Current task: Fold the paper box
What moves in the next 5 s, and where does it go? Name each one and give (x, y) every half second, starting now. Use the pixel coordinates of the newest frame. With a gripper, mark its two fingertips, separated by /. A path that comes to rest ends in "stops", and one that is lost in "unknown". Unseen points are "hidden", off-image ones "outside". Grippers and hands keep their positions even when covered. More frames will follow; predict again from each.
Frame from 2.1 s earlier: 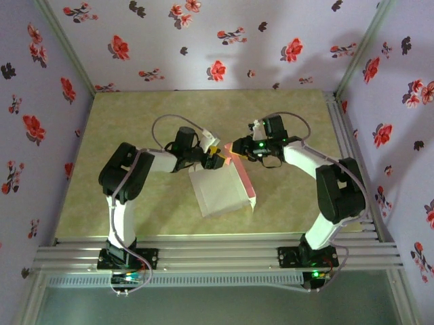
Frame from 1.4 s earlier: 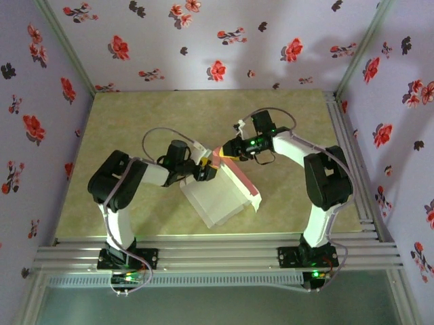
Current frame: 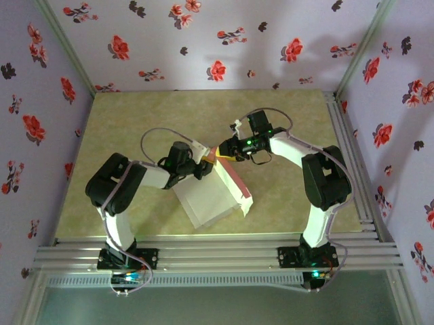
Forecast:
pink and white paper box: (214, 188) (214, 189) (214, 189) (214, 189) (212, 188) (210, 185) (210, 184) (207, 184) (203, 184) (199, 184) (198, 184)
robot's left gripper: (210, 161)/(213, 163) (208, 157)/(215, 162) (203, 158)/(211, 164) (205, 160)/(211, 165) (207, 159)/(212, 162) (209, 156)/(212, 158) (208, 155)/(210, 156) (204, 154)/(209, 156) (200, 154)/(202, 155) (207, 151)/(207, 151) (205, 156)/(205, 156)

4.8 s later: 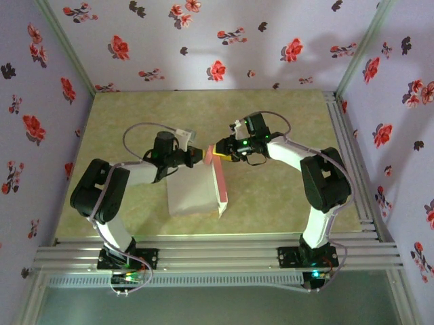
pink and white paper box: (198, 184) (198, 184) (194, 181) (188, 177) (192, 174) (193, 175) (193, 175) (191, 179) (190, 183) (190, 185) (191, 187)
robot's left gripper: (204, 152)/(204, 152) (203, 153)/(207, 156) (206, 149)/(210, 152) (209, 150)/(213, 152) (209, 151)/(212, 153) (204, 152)/(208, 154) (197, 149)/(200, 151) stops
robot's right gripper: (214, 153)/(219, 156) (213, 153)/(218, 156) (213, 153)/(218, 156) (213, 150)/(218, 154) (211, 143)/(217, 148) (209, 143)/(216, 148) (211, 144)/(220, 149) (208, 148)/(219, 151) (206, 144)/(217, 147) (206, 147)/(216, 150) (206, 148)/(216, 151)

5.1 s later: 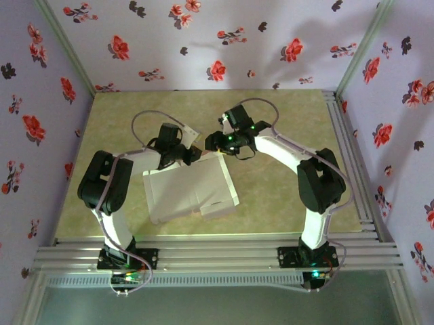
pink and white paper box: (191, 187) (191, 187) (191, 187) (191, 187) (191, 187) (191, 187) (195, 188) (200, 187) (203, 186) stops
robot's right gripper: (206, 148)/(216, 151) (221, 158)/(231, 161) (228, 168)/(237, 171) (231, 169)/(239, 171) (232, 170)/(240, 172) (231, 169)/(239, 171) (232, 170)/(240, 173) (236, 167)/(246, 170) (236, 161)/(245, 160) (236, 167)/(243, 166) (237, 168)/(239, 168)

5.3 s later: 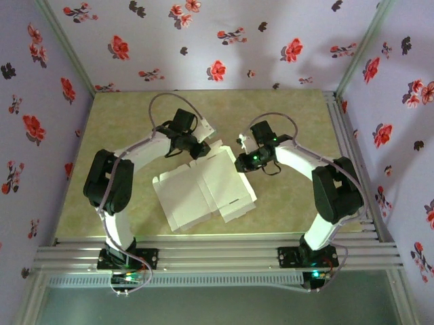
pink and white paper box: (204, 187) (204, 187) (211, 186) (219, 183) (228, 179) (230, 180) (228, 182) (224, 182) (219, 179) stops
robot's left gripper: (208, 148)/(209, 150) (208, 148)/(210, 149) (210, 149)/(211, 150) (214, 142)/(216, 144) (212, 150)/(215, 152) (195, 151)/(199, 154) (184, 155)/(189, 156) (184, 157)/(188, 158) (182, 156)/(187, 156) (176, 150)/(181, 150) (173, 151)/(178, 151)
robot's right gripper: (236, 169)/(239, 168) (236, 170)/(239, 169) (241, 167)/(242, 167) (250, 152)/(251, 151) (250, 144)/(250, 144) (240, 149)/(240, 148) (232, 152)/(232, 152) (226, 151)/(226, 150) (221, 150)/(221, 150) (217, 150)/(217, 149) (217, 155)/(218, 154)

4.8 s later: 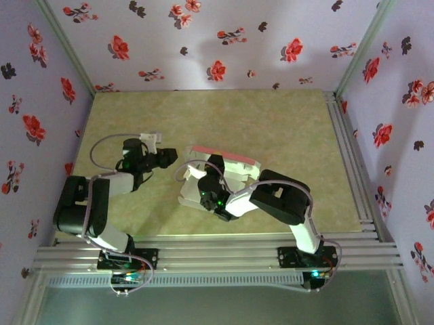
pink and white paper box: (219, 179) (219, 180) (220, 180) (220, 180) (222, 181) (224, 182) (228, 183) (230, 184) (234, 184) stops
robot's left gripper: (173, 150)/(178, 150) (173, 151)/(178, 151) (173, 153)/(178, 152) (175, 152)/(181, 153) (182, 157)/(188, 159) (188, 161)/(193, 164) (193, 161)/(198, 163) (195, 162)/(201, 165) (199, 168)/(204, 171) (203, 165)/(208, 167) (207, 163)/(212, 166)
robot's right gripper: (218, 153)/(218, 152) (217, 155)/(218, 154) (218, 154)/(218, 153) (218, 154)/(218, 152) (218, 154)/(218, 152) (219, 154)/(219, 152) (219, 153)/(220, 152) (221, 154)/(221, 152) (224, 152)/(225, 151) (227, 153)/(228, 151) (230, 154)/(231, 152)

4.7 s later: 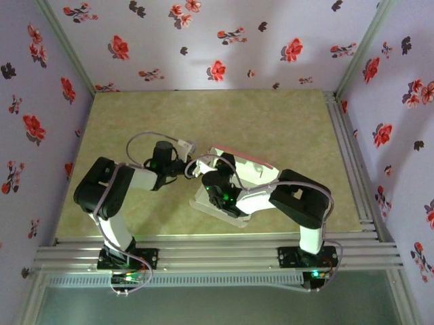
robot's left gripper: (204, 163)/(209, 166) (208, 161)/(212, 164) (202, 158)/(207, 160) (202, 152)/(209, 153) (202, 154)/(210, 154) (204, 166)/(212, 167) (219, 183)/(227, 183) (220, 191)/(228, 191) (218, 192)/(227, 191) (216, 189)/(225, 189) (205, 166)/(214, 166)
robot's right gripper: (228, 153)/(228, 152) (232, 154)/(233, 152) (238, 153)/(239, 151) (249, 144)/(258, 140) (255, 144)/(263, 144) (254, 141)/(261, 140) (261, 151)/(268, 151) (259, 157)/(266, 157) (258, 160)/(263, 160) (260, 160)/(262, 160) (256, 160)/(257, 159)

